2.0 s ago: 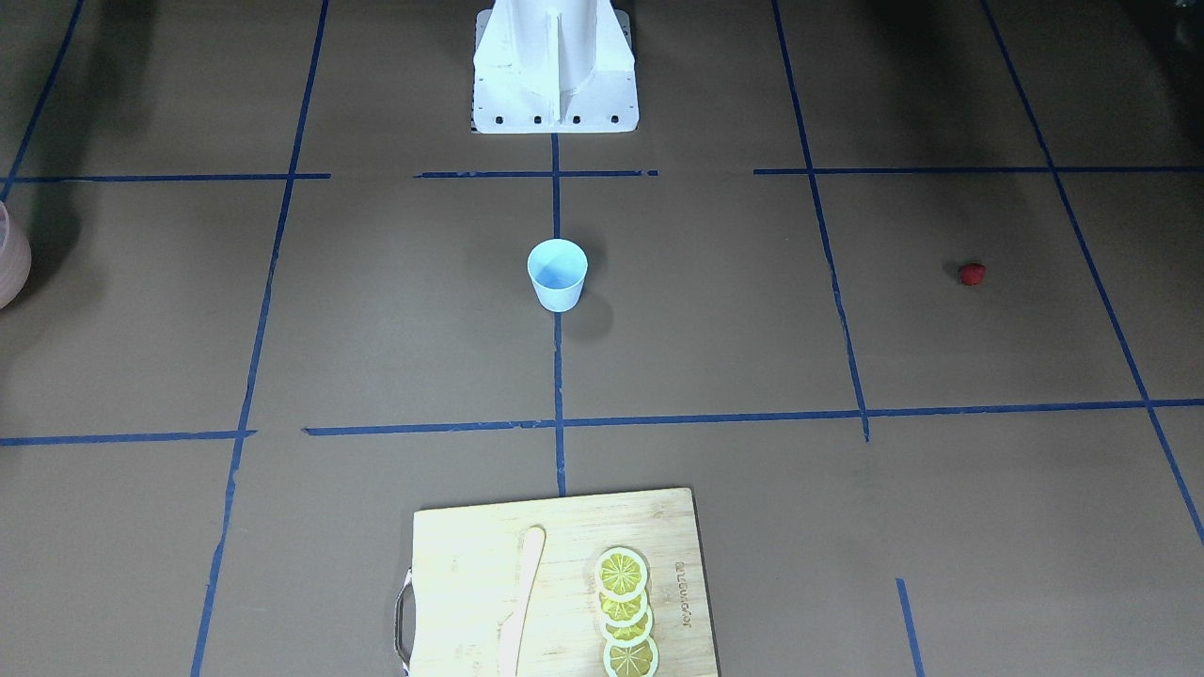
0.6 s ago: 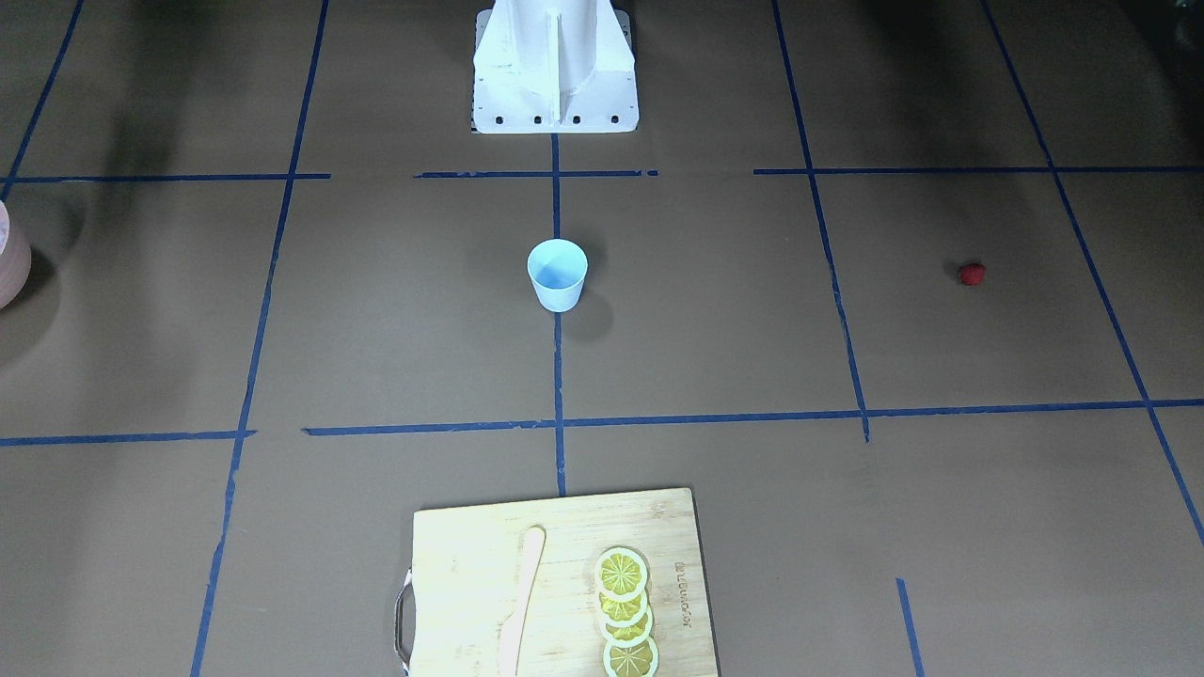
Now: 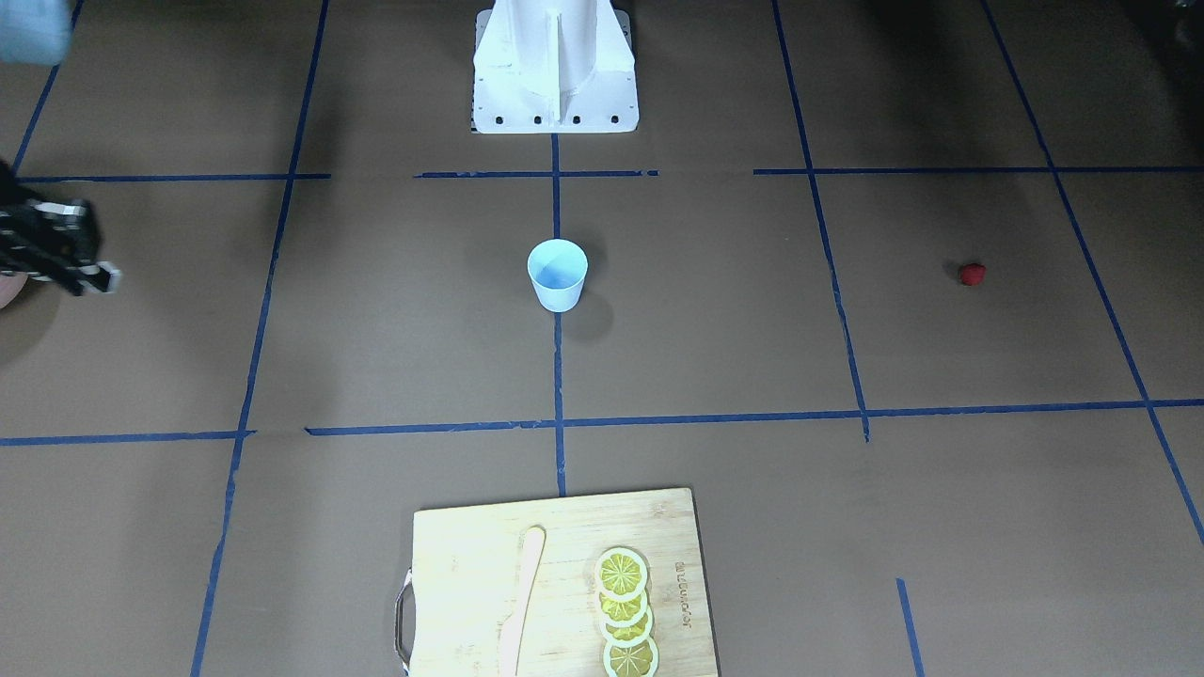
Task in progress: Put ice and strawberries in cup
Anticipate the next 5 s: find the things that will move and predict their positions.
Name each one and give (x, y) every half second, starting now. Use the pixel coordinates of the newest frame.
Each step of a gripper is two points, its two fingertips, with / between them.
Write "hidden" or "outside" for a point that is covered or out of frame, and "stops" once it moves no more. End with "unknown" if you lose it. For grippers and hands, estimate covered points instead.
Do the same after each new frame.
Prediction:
clear ice cube: (109, 278) (274, 255) (416, 237) (506, 232) (547, 234) (556, 242) (560, 268) (563, 280) stops
black two-finger gripper: (98, 292)/(113, 280) (260, 268)/(281, 260) (402, 250)/(426, 245) (494, 242)/(517, 241) (536, 243)/(558, 243) (545, 251)/(567, 251) (533, 251)/(579, 252) (473, 251)/(556, 251) (286, 262)/(377, 249) (98, 274)/(197, 247) outside

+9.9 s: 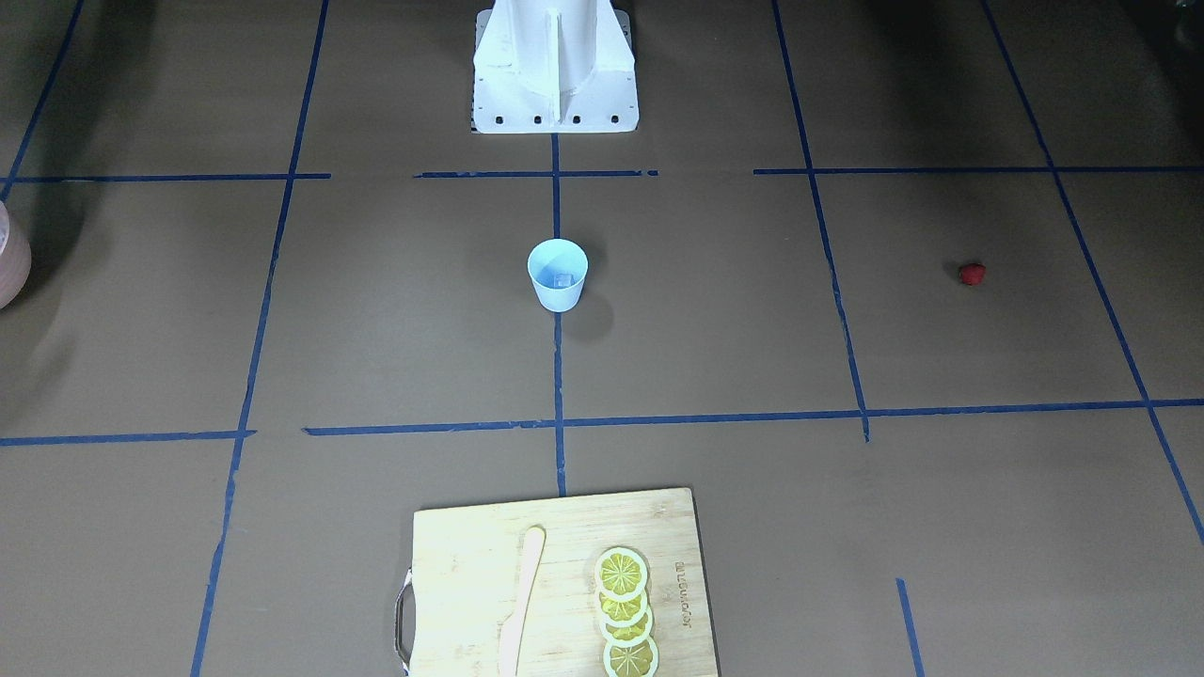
clear ice cube: hidden hidden hidden hidden hidden hidden hidden (216, 235) (375, 227) (521, 224) (566, 240)
black two-finger gripper: outside outside outside outside outside outside outside (199, 252)/(224, 243) (362, 241)/(386, 236) (510, 235)/(534, 236) (553, 252)/(578, 254)

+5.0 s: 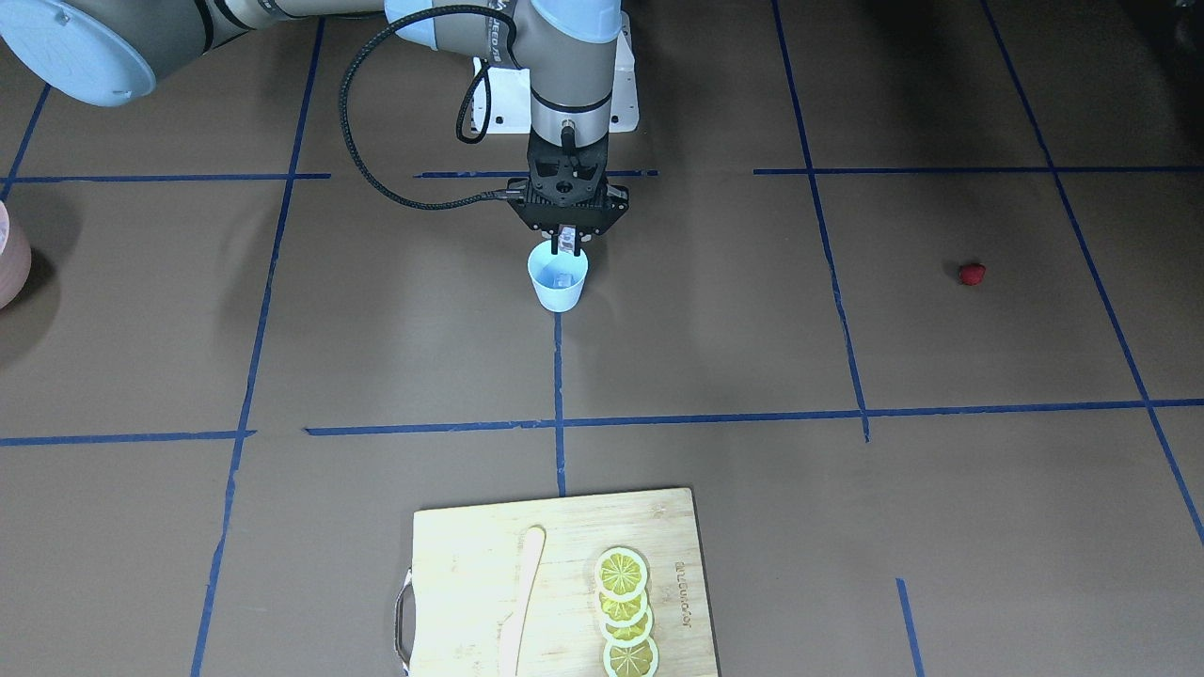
clear ice cube: (566, 239) (562, 253) (558, 268) (555, 280) stops
black two-finger gripper: (555, 252)/(578, 254) (536, 253)/(579, 256) (516, 255)/(580, 258) (467, 262)/(549, 263) (267, 299)/(358, 285) (105, 329)/(203, 303) outside outside outside outside outside

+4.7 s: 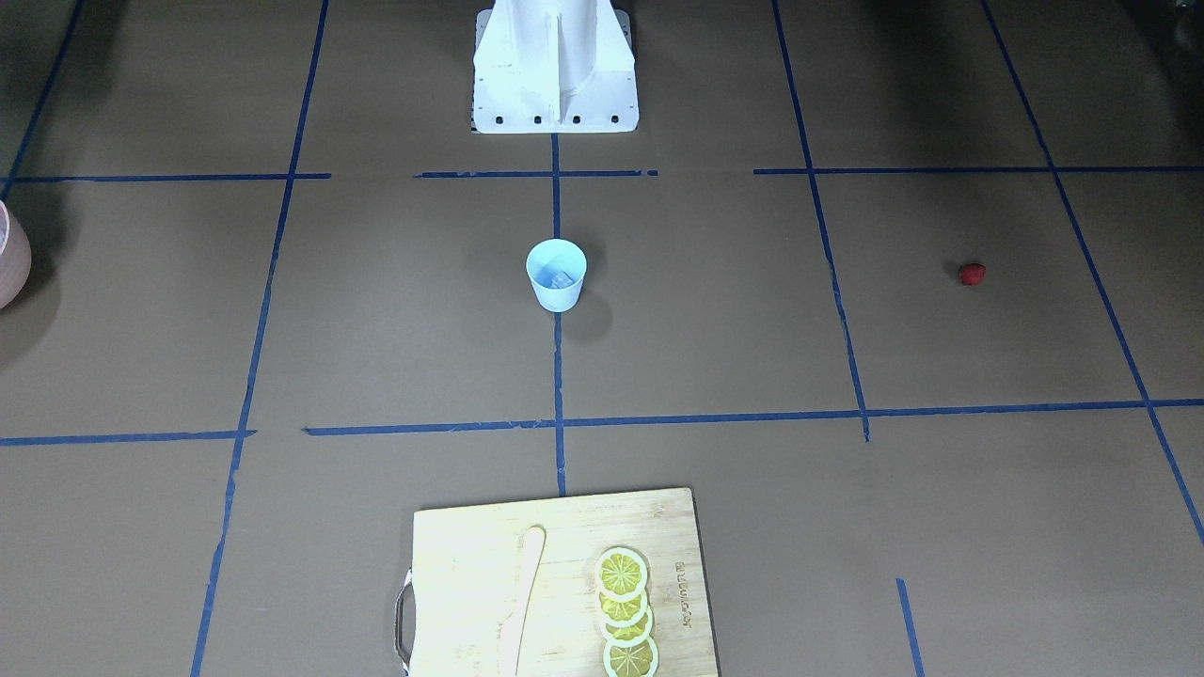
clear ice cube: hidden hidden hidden hidden hidden (118, 314) (225, 293) (397, 259) (523, 239) (555, 247) (554, 267)
black two-finger gripper: outside outside outside outside outside (105, 323)/(134, 318) (212, 302)/(240, 298) (385, 267)/(411, 265) (511, 247)/(535, 247) (540, 251)/(570, 251) (523, 248)/(587, 248)

